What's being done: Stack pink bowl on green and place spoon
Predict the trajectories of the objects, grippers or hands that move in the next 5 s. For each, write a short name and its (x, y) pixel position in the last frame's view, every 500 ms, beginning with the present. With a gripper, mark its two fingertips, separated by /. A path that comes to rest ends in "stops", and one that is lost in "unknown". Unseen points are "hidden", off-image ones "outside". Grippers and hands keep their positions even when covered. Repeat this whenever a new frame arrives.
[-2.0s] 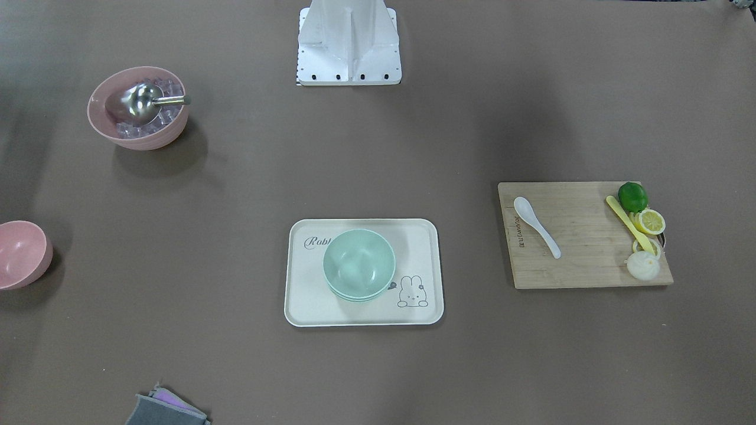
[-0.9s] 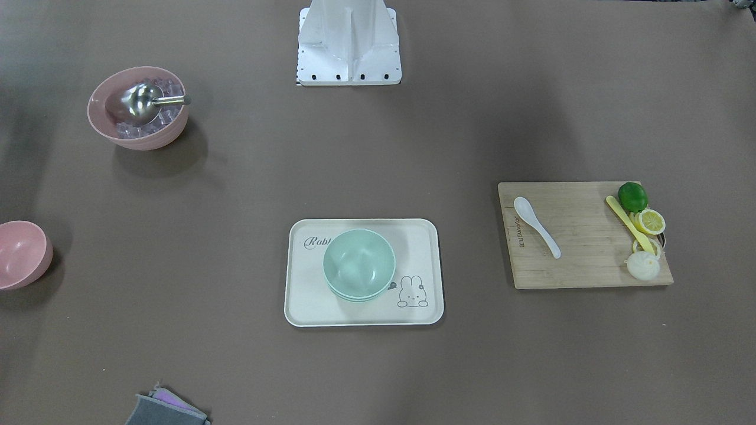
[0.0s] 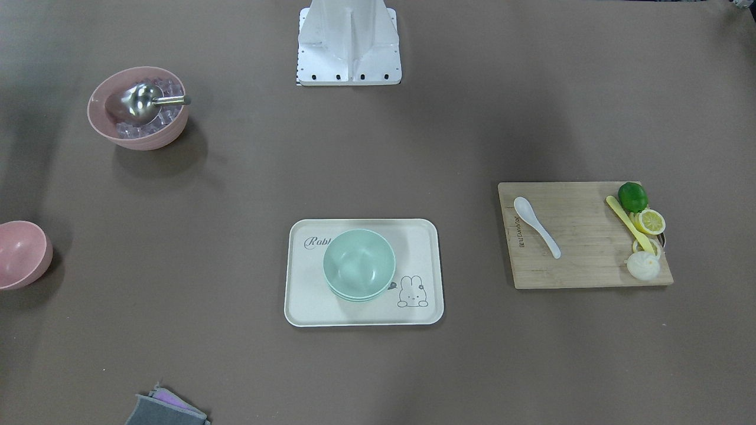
small pink bowl: (17, 255) (17, 255) (17, 255) (17, 254) (18, 251) (34, 250) (121, 256) (208, 261) (268, 263) (310, 263) (353, 263)
robot's right gripper: outside outside outside outside outside outside (18, 287)/(16, 288) (162, 289)/(159, 289) (267, 257)/(264, 257) (318, 256)/(315, 256) (328, 264)/(326, 264)

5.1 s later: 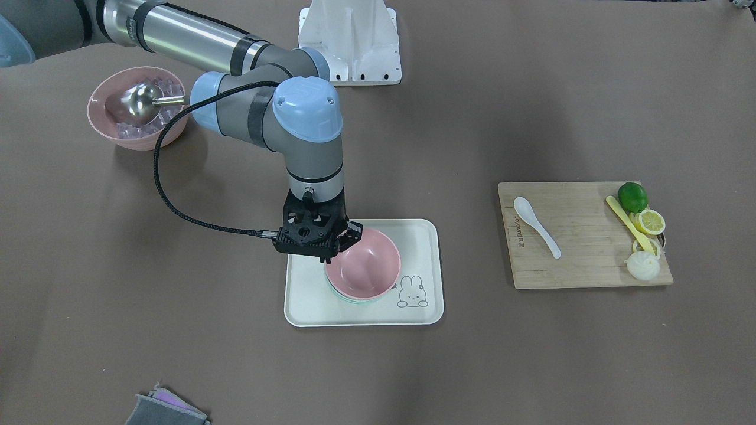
white soup spoon: (535, 224) (535, 224) (535, 224) (535, 224) (535, 224) (535, 224) (535, 224) (535, 224) (535, 224) (527, 225) (489, 227)
robot's left gripper: outside outside outside outside (735, 196)/(689, 194) (638, 221)/(599, 231) (589, 234)/(554, 247) (573, 234)/(541, 247) (551, 241)/(533, 248) (536, 245)/(533, 245) (496, 248)/(493, 249)
robot's right gripper: (329, 265)/(326, 265) (330, 263)/(327, 263) (331, 262)/(324, 262) (324, 273)/(279, 271) (232, 283)/(176, 289) (100, 285)/(38, 299) outside outside outside outside outside

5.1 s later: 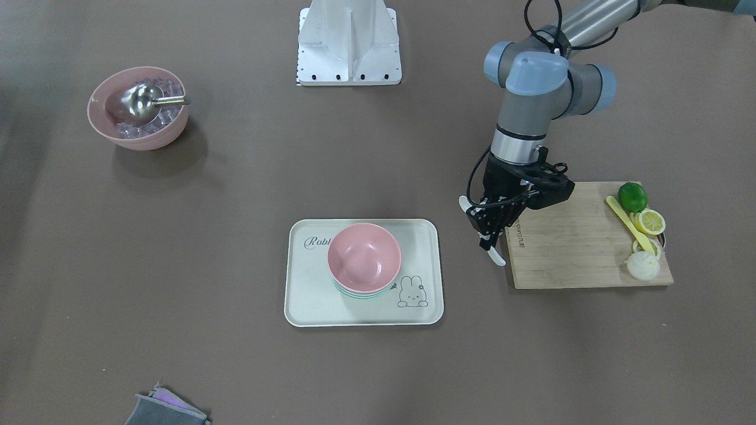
white soup spoon: (480, 228) (429, 246) (379, 263) (372, 258) (371, 262) (372, 267) stops
robot's left gripper: (483, 251)/(481, 252) (432, 288)/(429, 290) (394, 287)/(391, 288) (382, 277)/(379, 279) (393, 267)/(369, 280) (423, 231)/(381, 244) (509, 197)/(461, 200) (644, 201)/(589, 194) outside/(726, 164) outside outside

